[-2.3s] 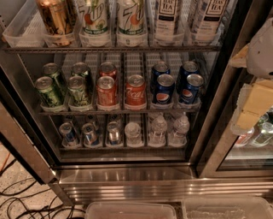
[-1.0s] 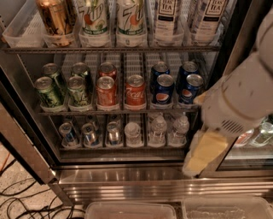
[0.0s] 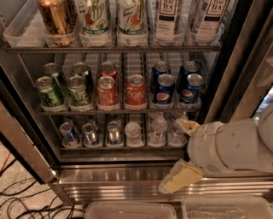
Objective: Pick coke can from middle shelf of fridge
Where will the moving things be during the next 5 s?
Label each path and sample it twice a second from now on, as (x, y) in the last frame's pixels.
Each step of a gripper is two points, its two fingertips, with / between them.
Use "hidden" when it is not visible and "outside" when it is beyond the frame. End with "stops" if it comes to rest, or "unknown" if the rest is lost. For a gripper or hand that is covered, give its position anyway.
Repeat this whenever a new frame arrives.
robot gripper with yellow fingers: (160, 189)/(176, 121) (155, 185)/(175, 118) (145, 170)/(174, 112) (142, 149)/(182, 105) (148, 140)/(193, 103) (147, 138)/(193, 105) (134, 136)/(181, 107) (117, 131)/(167, 104) (116, 127)/(166, 102) (116, 123)/(167, 99) (116, 120)/(168, 97)

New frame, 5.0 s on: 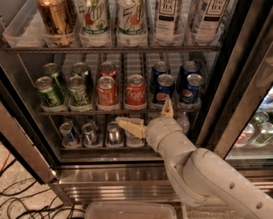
red Coca-Cola can: (136, 91) (136, 91) (136, 91) (136, 91) (136, 91) (136, 91) (136, 90) (136, 90) (136, 90) (139, 81) (140, 80)
robot gripper with yellow fingers: (116, 120)/(168, 97) (121, 114)/(161, 97) (126, 109)/(154, 98) (125, 105)/(153, 94) (123, 101)/(152, 90) (122, 97)/(151, 85) (118, 93)/(148, 82) (121, 91)/(148, 83) (122, 90)/(148, 84) (125, 81)/(152, 73) (124, 81)/(153, 71)

